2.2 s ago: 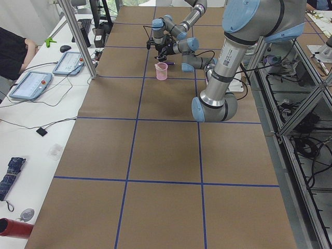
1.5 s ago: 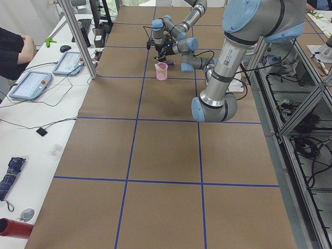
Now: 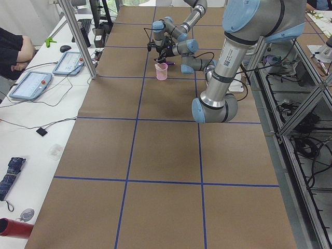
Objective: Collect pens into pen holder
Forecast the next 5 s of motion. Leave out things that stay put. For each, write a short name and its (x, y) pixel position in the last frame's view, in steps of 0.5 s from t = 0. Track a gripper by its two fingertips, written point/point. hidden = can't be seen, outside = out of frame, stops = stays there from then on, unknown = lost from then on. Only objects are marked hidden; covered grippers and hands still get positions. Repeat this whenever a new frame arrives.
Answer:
purple pen: (167, 63) (165, 62) (164, 60) (158, 56) (152, 52) (153, 53) (156, 57) (158, 59) (159, 61) (159, 63) (160, 66)
robot's left gripper: (154, 60)/(158, 49) (154, 61)/(158, 50) (151, 63)/(155, 53) (146, 81)/(150, 70) (142, 101)/(145, 89) (139, 114)/(143, 103) (138, 117)/(142, 106) (138, 119)/(142, 108) stops
robot's right gripper: (162, 66)/(163, 64) (162, 65)/(162, 64) (159, 62)/(159, 61) (152, 57)/(152, 56) (147, 52)/(147, 51) (145, 48)/(145, 48) (153, 56)/(152, 55) (154, 58)/(153, 57) (155, 60)/(154, 59) (155, 62)/(154, 61) (156, 62)/(153, 57)

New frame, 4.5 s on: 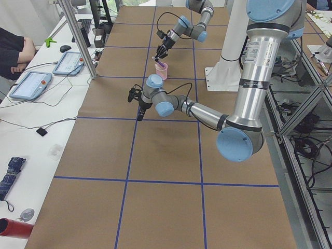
purple pen: (159, 63) (160, 66) (161, 70) stops
robot's left gripper: (138, 120)/(142, 109) (138, 120)/(142, 109) (135, 122)/(138, 110) (124, 125)/(130, 114) (118, 125)/(127, 115) (122, 137)/(131, 124) (129, 154)/(136, 139) (136, 170)/(140, 153) (138, 184)/(141, 165) (137, 187)/(140, 168) (137, 187)/(140, 168)
robot's right gripper: (155, 62)/(154, 60) (156, 62)/(153, 58) (155, 58)/(151, 53) (149, 46)/(146, 41) (147, 33)/(145, 28) (152, 19)/(149, 14) (158, 15)/(155, 10) (159, 10)/(158, 5) (158, 5)/(157, 0) (158, 3)/outside (162, 4)/(162, 0)

